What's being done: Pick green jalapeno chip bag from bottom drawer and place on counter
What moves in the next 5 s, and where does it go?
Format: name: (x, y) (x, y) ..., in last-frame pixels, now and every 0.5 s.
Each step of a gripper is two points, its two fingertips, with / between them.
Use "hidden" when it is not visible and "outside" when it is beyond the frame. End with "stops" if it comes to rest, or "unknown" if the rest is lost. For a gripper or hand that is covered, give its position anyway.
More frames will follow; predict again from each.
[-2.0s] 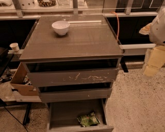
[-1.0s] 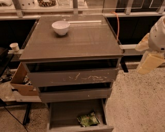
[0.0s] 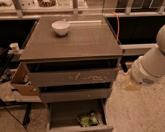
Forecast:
robot gripper with tan fingers: (121, 84)/(122, 88) (119, 88)/(120, 91) (112, 97)/(113, 101) (105, 106)/(106, 109) (104, 104)/(105, 108) (101, 105)/(102, 108) (95, 106)/(96, 109) (93, 109)/(94, 111) (92, 111)/(93, 114) (90, 114)/(91, 116) (87, 116)/(88, 118)

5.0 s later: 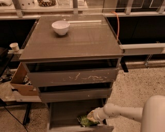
robot gripper with tan fingers: (87, 116)/(88, 118) (86, 118)/(86, 120) (85, 118)/(86, 121) (85, 117)/(85, 121) (87, 112)/(84, 126) (87, 111)/(84, 126) (87, 112)/(85, 126) (87, 112)/(85, 125) (86, 112)/(85, 125) (86, 113)/(84, 124) (86, 114)/(85, 122)

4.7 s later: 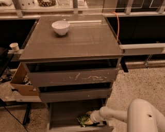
green jalapeno chip bag: (89, 120) (88, 119) (88, 119) (89, 118) (92, 115) (92, 112) (92, 108) (91, 102) (91, 97) (91, 91) (91, 81)
robot gripper with tan fingers: (86, 113)/(84, 123) (86, 115)/(85, 122) (86, 116)/(85, 120) (87, 115)/(87, 119) (90, 112)/(89, 116) (91, 109)/(90, 113) (90, 105)/(90, 109) (90, 100)/(90, 104) (89, 94)/(89, 99) (90, 88)/(89, 92) (90, 77)/(89, 82)

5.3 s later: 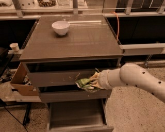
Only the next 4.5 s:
green jalapeno chip bag: (91, 83) (91, 77) (92, 68) (90, 57) (86, 49) (84, 46) (81, 43) (81, 44) (81, 45) (80, 46)
robot gripper with tan fingers: (90, 79)/(89, 84) (89, 72)/(88, 78) (87, 61)/(87, 67) (86, 50)/(85, 56) (82, 42)/(81, 48) (80, 39)/(79, 45) (78, 36)/(77, 41) (79, 31)/(77, 46) (81, 26)/(78, 51) (82, 22)/(78, 55)

